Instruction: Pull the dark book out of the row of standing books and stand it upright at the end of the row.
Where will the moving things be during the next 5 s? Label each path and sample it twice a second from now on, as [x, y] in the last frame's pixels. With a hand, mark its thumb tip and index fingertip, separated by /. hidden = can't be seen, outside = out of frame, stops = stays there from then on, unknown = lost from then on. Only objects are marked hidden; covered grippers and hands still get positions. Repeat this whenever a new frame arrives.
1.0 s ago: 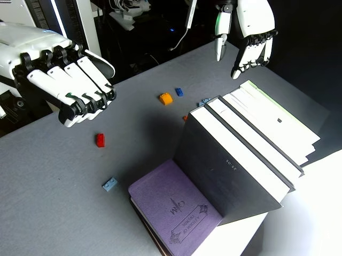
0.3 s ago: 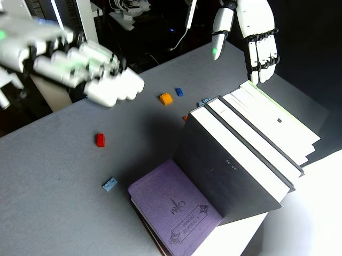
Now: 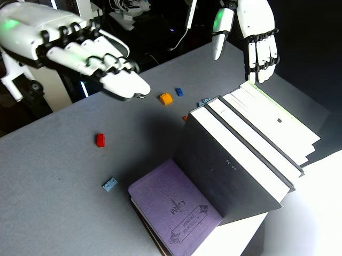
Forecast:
dark hardcover book: [232, 158] [232, 158] [232, 158] [232, 158] [232, 158] [228, 149] [228, 147] [227, 146] [224, 141] [215, 127] [203, 114]
left robot hand: [134, 68]/[142, 95] [160, 56]/[156, 97] [179, 45]/[190, 82] [208, 54]/[222, 95] [209, 65]/[222, 106] [195, 53]/[211, 91] [195, 49]/[211, 87] [195, 49]/[211, 87] [185, 52]/[200, 89] [170, 47]/[184, 81] [157, 51]/[169, 80]

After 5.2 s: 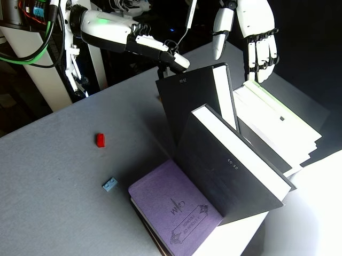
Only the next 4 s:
dark hardcover book: [198, 109] [189, 115] [185, 122] [181, 127] [179, 131] stops
left robot hand: [152, 53]/[163, 81] [142, 69]/[148, 98] [137, 80]/[143, 106] [133, 81]/[137, 107] [128, 75]/[132, 101] [119, 69]/[127, 99] [107, 81]/[112, 121] [101, 87]/[111, 135] [104, 87]/[117, 134]

